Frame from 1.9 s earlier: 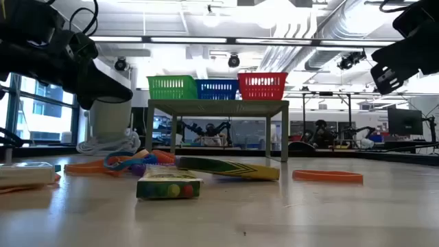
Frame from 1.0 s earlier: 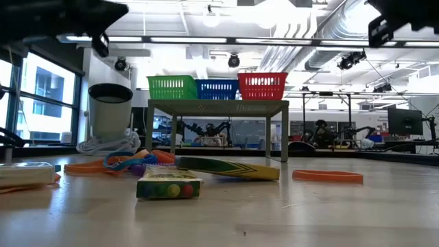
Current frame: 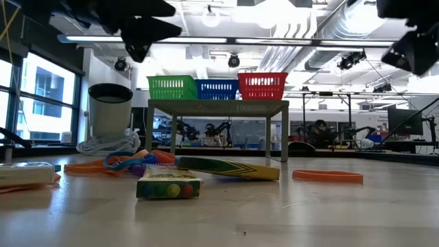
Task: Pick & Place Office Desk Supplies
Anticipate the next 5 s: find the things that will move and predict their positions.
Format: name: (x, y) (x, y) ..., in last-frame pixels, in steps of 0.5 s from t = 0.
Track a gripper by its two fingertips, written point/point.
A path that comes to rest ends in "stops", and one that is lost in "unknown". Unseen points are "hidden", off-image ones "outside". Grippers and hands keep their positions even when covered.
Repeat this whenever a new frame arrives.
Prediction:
orange rubber band: hidden hidden hidden hidden hidden hidden (349, 106) (292, 68) (259, 45) hidden hidden
robot's left gripper: (182, 32)/(176, 14) (194, 35)/(190, 18) (191, 40)/(186, 25) (189, 37)/(184, 21) (197, 40)/(194, 31) (197, 34)/(193, 19) (187, 52)/(183, 39) (183, 52)/(176, 36) (177, 53)/(170, 35) (176, 54)/(169, 37) (180, 58)/(172, 43)
robot's right gripper: outside/(423, 78) outside/(425, 126) outside outside outside (405, 156)/(404, 156) (322, 51)/(322, 51) (254, 4)/(254, 4) (257, 70)/(257, 70) (255, 87)/(256, 86) (257, 66)/(261, 60)

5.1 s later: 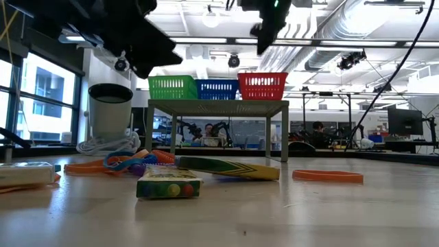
robot's left gripper: (180, 61)/(173, 47) (158, 37)/(150, 32) (131, 45)/(123, 37) (127, 66)/(120, 62) (124, 118)/(115, 121) (112, 139)/(105, 140) (129, 135)/(126, 138) (126, 146)/(126, 148) (124, 153)/(125, 156) (117, 157)/(119, 158) (103, 175)/(107, 178)
robot's right gripper: (259, 53)/(265, 46) outside outside (320, 7)/(329, 7) (318, 21)/(328, 17) stops

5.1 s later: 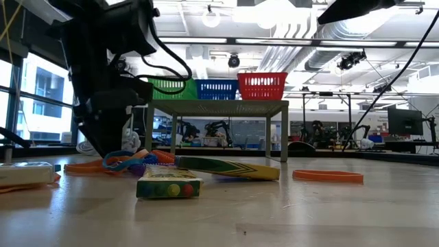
red spiral hair tie: hidden hidden (130, 147) (155, 101) (183, 36) (186, 52) (184, 73) hidden hidden hidden hidden
robot's left gripper: (100, 179)/(104, 182) (103, 178)/(104, 179) (136, 144)/(136, 144) (160, 97)/(160, 97) (188, 23)/(188, 23) (177, 53)/(177, 53) (181, 78)/(182, 78) (178, 81)/(179, 81) (178, 80)/(183, 81) (195, 47)/(200, 47) (185, 34)/(185, 29)
robot's right gripper: (318, 21)/(328, 18) (318, 23)/(328, 20) (319, 27)/(328, 25) (319, 29)/(328, 27) (318, 27)/(327, 25) (318, 26)/(327, 24) (316, 23)/(326, 21) (316, 21)/(326, 18) (315, 19)/(325, 17) (315, 18)/(325, 15) (315, 21)/(325, 19)

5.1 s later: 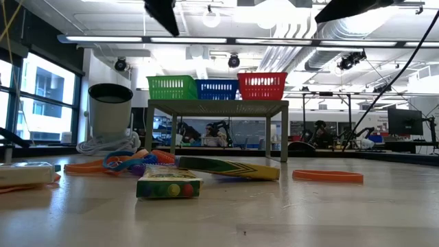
purple spiral hair tie: hidden hidden hidden hidden hidden hidden hidden hidden hidden (169, 126) (181, 68)
robot's left gripper: (177, 37)/(176, 32) (133, 80)/(127, 76) (157, 107)/(153, 105) (151, 135)/(146, 136) (153, 142)/(147, 145) (157, 150)/(149, 154) (151, 168)/(141, 172) (142, 173)/(131, 176) (136, 175)/(135, 175) (154, 153)/(154, 153) (190, 46)/(190, 46)
robot's right gripper: (315, 20)/(325, 17) (314, 27)/(324, 23) (310, 35)/(320, 31) stops

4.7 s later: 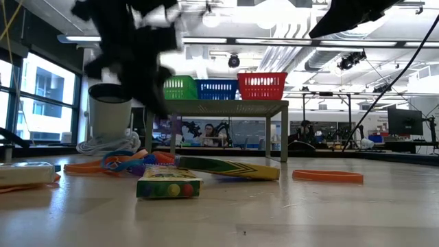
purple spiral hair tie: (169, 126) (188, 29) (181, 54) hidden hidden hidden hidden hidden hidden hidden hidden
robot's left gripper: (166, 119)/(166, 119) (192, 21)/(192, 21) (185, 46)/(185, 46) (185, 64)/(187, 63) (190, 60)/(194, 57) (182, 44)/(183, 40) (125, 80)/(125, 78) (122, 79)/(123, 78) (127, 76)/(129, 74) (131, 73)/(132, 71) (131, 73)/(134, 70)
robot's right gripper: (309, 36)/(319, 32) (309, 38)/(319, 35) (308, 38)/(319, 35) (308, 37)/(318, 33) (308, 37)/(318, 33) (315, 54)/(319, 48) (339, 85)/(331, 87) (320, 116)/(306, 118) (314, 126)/(293, 129) (293, 127)/(275, 126) (309, 169)/(285, 159)

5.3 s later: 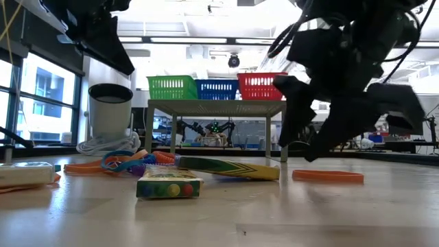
orange rubber band: (328, 177) (325, 177) (322, 176) (305, 111) (287, 45) (262, 21) (254, 71) hidden hidden hidden hidden
robot's left gripper: (132, 72)/(134, 70) (139, 69)/(141, 69) (142, 79)/(144, 78) (144, 104)/(145, 106) (145, 109)/(146, 110) (143, 108)/(143, 110) (143, 108)/(144, 110) (142, 109)/(142, 110) (143, 108)/(143, 110) (138, 112)/(136, 113) (138, 112)/(136, 111)
robot's right gripper: (302, 162)/(280, 150) (308, 194)/(287, 184) (298, 193)/(297, 193) (309, 161)/(309, 161) (279, 44)/(279, 44) (257, 17)/(257, 17) (258, 72)/(258, 72) (257, 76)/(261, 75) (247, 35)/(256, 35) outside (376, 8)/(352, 31)

